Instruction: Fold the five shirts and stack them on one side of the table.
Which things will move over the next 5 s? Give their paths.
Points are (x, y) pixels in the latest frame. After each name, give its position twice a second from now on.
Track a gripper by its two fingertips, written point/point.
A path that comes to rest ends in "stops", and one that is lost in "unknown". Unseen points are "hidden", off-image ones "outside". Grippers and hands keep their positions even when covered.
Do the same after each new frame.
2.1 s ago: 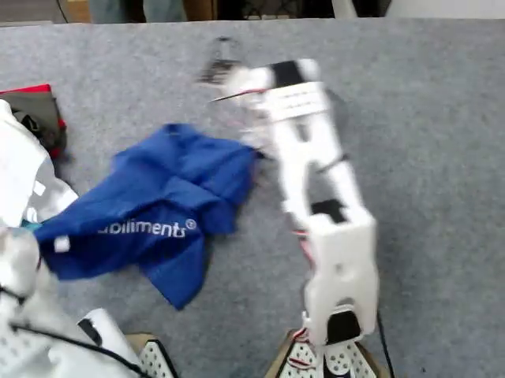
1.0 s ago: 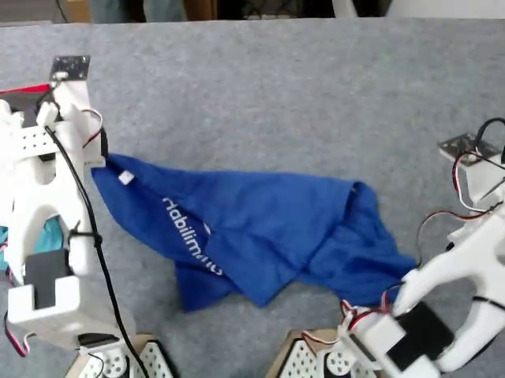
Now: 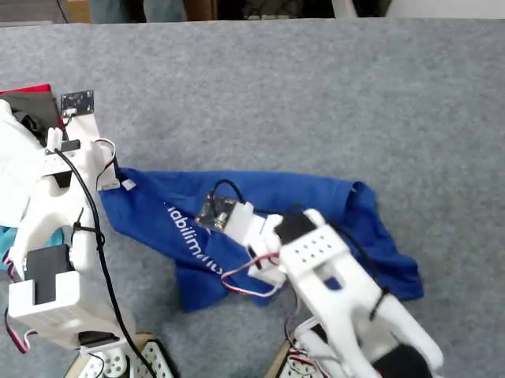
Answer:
blue t-shirt: (260, 235) (270, 226) (275, 216) (278, 210) (278, 210) (278, 210) (278, 208) (278, 207) stops
right gripper: (260, 279)/(274, 261) (291, 220)/(296, 215) (303, 169)/(313, 163) (307, 155)/(322, 148) (302, 192)/(316, 184) (293, 211)/(306, 203) (293, 204)/(303, 197) (293, 197)/(299, 192) (293, 165)/(301, 159) (293, 117)/(306, 109) (307, 120)/(322, 111)

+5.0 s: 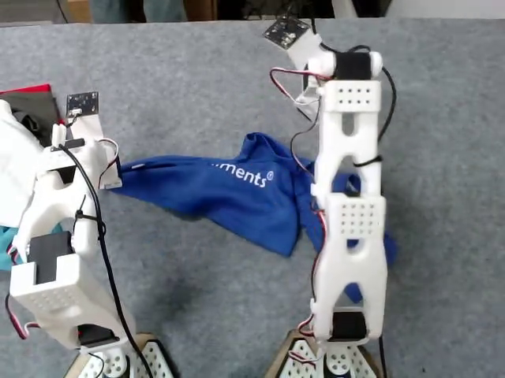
blue t-shirt: (276, 203) (276, 203) (276, 203) (276, 203) (276, 203) (276, 203) (277, 203) (277, 203) (280, 194) (276, 173) (278, 190)
left gripper: (117, 177)/(122, 176) (117, 177)/(122, 176) (117, 177)/(122, 176) (117, 177)/(122, 176) (117, 177)/(122, 176) (117, 177)/(122, 176) (119, 176)/(123, 174) (120, 174)/(125, 173) (118, 150)/(123, 148) (80, 89)/(86, 90) (23, 114)/(26, 117)
right gripper: (307, 120)/(322, 111) (295, 153)/(309, 145) (289, 166)/(303, 158) (287, 165)/(301, 158) (282, 167)/(292, 161) (276, 169)/(284, 164) (282, 164)/(289, 160) (288, 159)/(294, 155) (310, 133)/(316, 130) (405, 89)/(418, 86) (485, 113)/(493, 115)

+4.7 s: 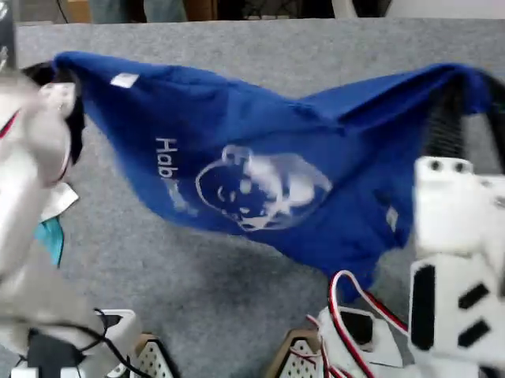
blue t-shirt: (272, 165) (282, 206) (268, 182) (253, 157) (241, 138) (243, 138) (249, 158) (255, 179) (256, 184) (256, 186) (255, 189)
left gripper: (57, 64)/(64, 67) (0, 147)/(0, 150) (28, 115)/(30, 117) (56, 84)/(60, 84) (84, 63)/(90, 62) (110, 85)/(115, 85) (121, 140)/(126, 141) (132, 195)/(137, 197) (134, 213)/(138, 215) (133, 219)/(137, 222) (128, 218)/(135, 227)
right gripper: (456, 74)/(474, 72) (503, 139)/(503, 143) (457, 93)/(459, 94) (409, 47)/(414, 45) (366, 11)/(372, 7) (341, 16)/(346, 12) (347, 94)/(352, 90) (353, 172)/(358, 169) (355, 218)/(359, 215) (354, 249)/(361, 245) (353, 249)/(366, 240)

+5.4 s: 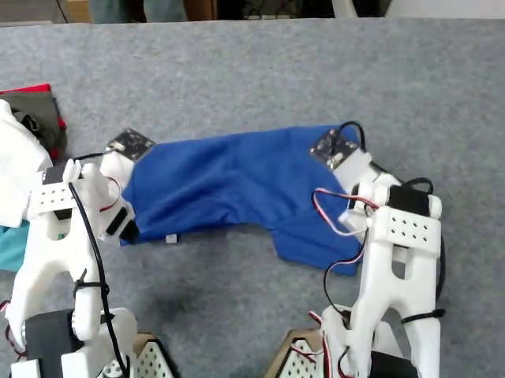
blue t-shirt: (251, 190) (248, 190) (248, 190) (248, 189) (248, 187) (249, 187) (249, 187) (249, 187) (249, 187) (247, 185) (242, 181)
left gripper: (119, 221)/(134, 239) (123, 181)/(138, 183) (104, 157)/(119, 153) (92, 143)/(108, 137) (110, 144)/(125, 138) (122, 144)/(137, 138) (94, 132)/(110, 123) (102, 140)/(117, 133) (111, 149)/(125, 142) (117, 154)/(130, 149) (118, 155)/(132, 150)
right gripper: (356, 242)/(371, 231) (339, 184)/(355, 176) (333, 157)/(348, 153) (332, 138)/(347, 134) (334, 137)/(348, 133) (335, 138)/(348, 133) (327, 141)/(342, 133) (320, 186)/(333, 179) (314, 232)/(325, 225) (308, 248)/(316, 242) (302, 221)/(308, 216)

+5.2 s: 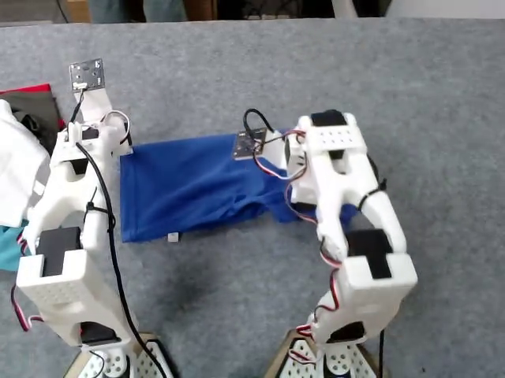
blue t-shirt: (241, 180) (235, 175) (234, 174) (234, 174) (234, 174) (234, 174) (234, 174) (234, 174) (234, 174) (231, 174) (227, 173)
left gripper: (119, 155)/(133, 150) (119, 155)/(133, 150) (119, 155)/(133, 150) (119, 155)/(133, 150) (119, 155)/(133, 150) (119, 155)/(133, 150) (113, 152)/(129, 148) (103, 154)/(125, 150) (118, 184)/(140, 180) (123, 186)/(139, 185) (139, 173)/(144, 173)
right gripper: (300, 209)/(305, 206) (293, 177)/(299, 174) (294, 150)/(306, 144) (279, 164)/(291, 157) (290, 165)/(302, 158) (309, 160)/(320, 154) (335, 143)/(346, 139) (372, 112)/(384, 112) (413, 98)/(425, 101) (438, 83)/(449, 88) outside

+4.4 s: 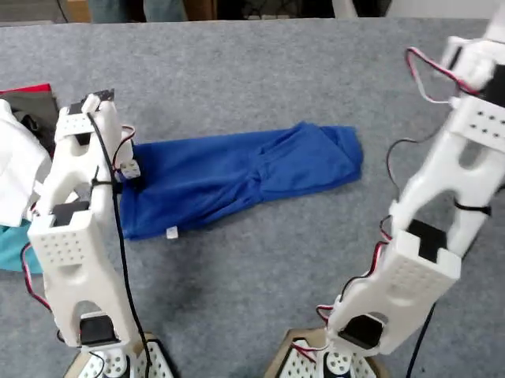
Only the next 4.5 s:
blue t-shirt: (233, 174) (222, 174) (247, 169) (280, 163) (289, 160) (294, 164) stops
left gripper: (124, 188)/(142, 187) (122, 176)/(127, 176) (207, 157)/(213, 157) (290, 143)/(296, 143) (335, 149)/(340, 149) (339, 142)/(362, 136) (248, 141)/(265, 136) (158, 140)/(167, 135) (140, 139)/(147, 135) (140, 139)/(147, 135)
right gripper: (438, 83)/(449, 88) outside outside outside outside outside outside (268, 152)/(278, 146) (274, 148)/(284, 143) (282, 143)/(291, 138)

